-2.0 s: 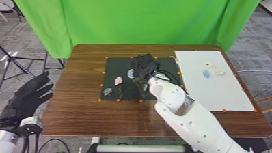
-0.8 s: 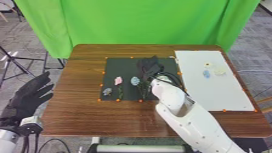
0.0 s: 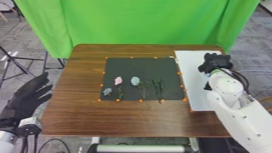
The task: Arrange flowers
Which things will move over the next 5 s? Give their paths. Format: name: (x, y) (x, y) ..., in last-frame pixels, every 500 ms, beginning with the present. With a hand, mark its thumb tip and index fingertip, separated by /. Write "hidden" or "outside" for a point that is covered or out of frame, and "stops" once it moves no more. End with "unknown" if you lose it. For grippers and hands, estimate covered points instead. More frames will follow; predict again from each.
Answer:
small blue rose: (207, 74) hidden hidden hidden (150, 74) (144, 76) (145, 77) (145, 77) (144, 78) (144, 81) (144, 81)
right hand: (200, 69)/(206, 55) (203, 76)/(207, 67) (197, 74)/(197, 70) (176, 74)/(173, 70) (151, 77)/(148, 72) (144, 79)/(143, 73) (144, 80)/(143, 71) (143, 81)/(143, 69) (144, 80)/(145, 68) (160, 71)/(163, 56) (190, 71)/(193, 59)

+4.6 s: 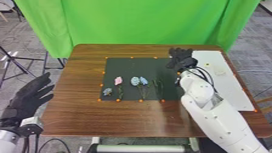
large white carnation: (220, 71) hidden hidden hidden (161, 71) (159, 72) (157, 73) stops
right hand: (167, 67)/(171, 51) (195, 72)/(199, 61) (210, 74)/(214, 67) (197, 70)/(199, 62) (166, 70)/(166, 63) (158, 72)/(158, 64) (156, 72)/(158, 63) (159, 72)/(161, 60) (181, 67)/(185, 54) (198, 67)/(203, 57) (200, 74)/(199, 68)

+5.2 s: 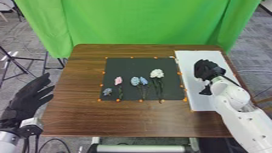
left hand: (17, 94)/(49, 74) (17, 94)/(49, 73) (17, 94)/(49, 73) (17, 94)/(49, 73) (17, 94)/(49, 73) (17, 94)/(49, 73) (17, 93)/(49, 72) (17, 93)/(48, 72) (16, 91)/(46, 68) (15, 88)/(45, 62) (20, 86)/(49, 60)
right hand: (198, 76)/(196, 72) (197, 75)/(201, 62) (195, 80)/(196, 72) (190, 84)/(187, 81) (173, 88)/(171, 81) (170, 87)/(168, 78) (173, 82)/(171, 68) (176, 77)/(174, 59) (192, 74)/(185, 57) (212, 71)/(197, 58) (220, 69)/(203, 57)

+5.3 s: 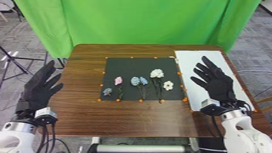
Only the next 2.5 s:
left hand: (26, 85)/(54, 61) (33, 87)/(59, 64) (39, 85)/(65, 63) (40, 82)/(67, 60) (39, 84)/(66, 62) (37, 86)/(64, 64)

